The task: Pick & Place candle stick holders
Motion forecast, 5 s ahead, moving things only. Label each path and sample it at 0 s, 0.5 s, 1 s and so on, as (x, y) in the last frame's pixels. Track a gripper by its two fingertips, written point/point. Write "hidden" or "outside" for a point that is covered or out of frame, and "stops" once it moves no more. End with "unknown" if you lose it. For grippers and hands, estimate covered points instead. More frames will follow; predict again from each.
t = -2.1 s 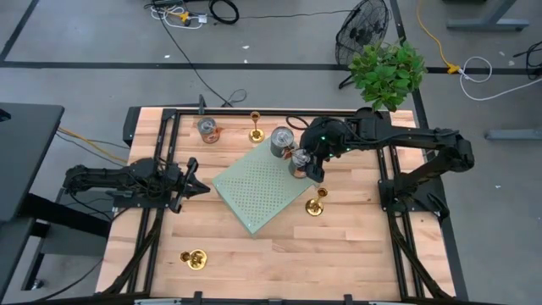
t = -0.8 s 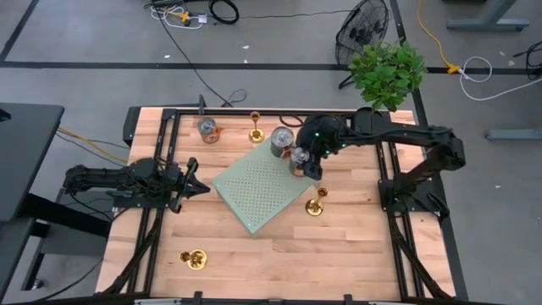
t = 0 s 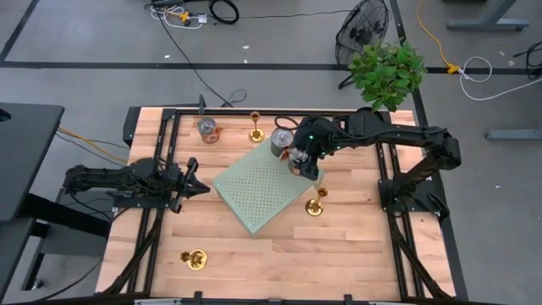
robot's right gripper: (294, 167)/(299, 147) (293, 165)/(298, 146) (293, 166)/(298, 145) (290, 165)/(296, 144) (291, 164)/(297, 143) (290, 163)/(296, 142) (291, 164)/(297, 143) (292, 161)/(299, 140) (302, 161)/(307, 139) (316, 174)/(320, 151) (334, 189)/(333, 166)

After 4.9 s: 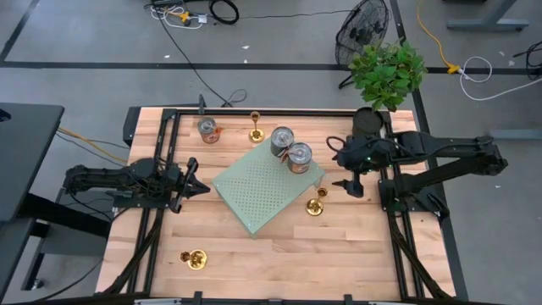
robot's right gripper: (331, 185)/(332, 161) (342, 204)/(337, 180) (344, 220)/(335, 197) (337, 223)/(330, 200) (333, 225)/(326, 201) (330, 221)/(326, 198) (325, 223)/(322, 201) (321, 218)/(319, 196) (318, 211)/(318, 189) (315, 211)/(315, 189) (311, 212)/(311, 191)

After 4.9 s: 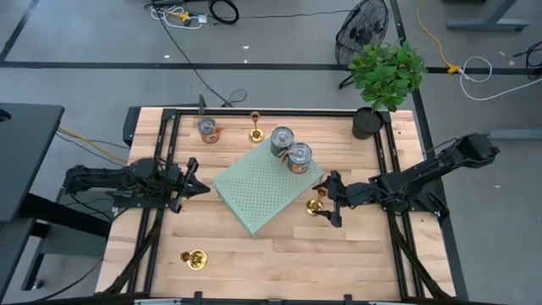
robot's right gripper: (311, 212)/(312, 190) (311, 210)/(311, 193) (311, 209)/(311, 194) (311, 207)/(311, 196) (311, 205)/(311, 197) (311, 204)/(311, 199) (311, 204)/(311, 199) (311, 203)/(311, 200) (311, 202)/(311, 201) (311, 203)/(311, 202) (309, 210)/(309, 209)

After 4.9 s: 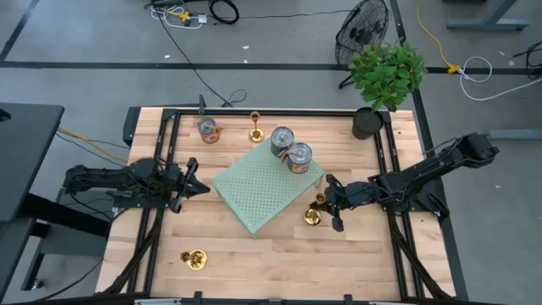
gold candlestick holder: (315, 211) (316, 216) (315, 219) (312, 220) (295, 217) (271, 193) (259, 177) (250, 165) (250, 173) (250, 180) (250, 178)
robot's right gripper: (310, 208)/(309, 207) (309, 215)/(309, 214) (313, 221)/(312, 219) (306, 221)/(305, 219) (288, 217)/(287, 216) (262, 191)/(262, 189) (248, 165)/(248, 164) (243, 157)/(244, 156) (242, 184)/(242, 183) (241, 184)/(241, 183) (243, 171)/(243, 170)

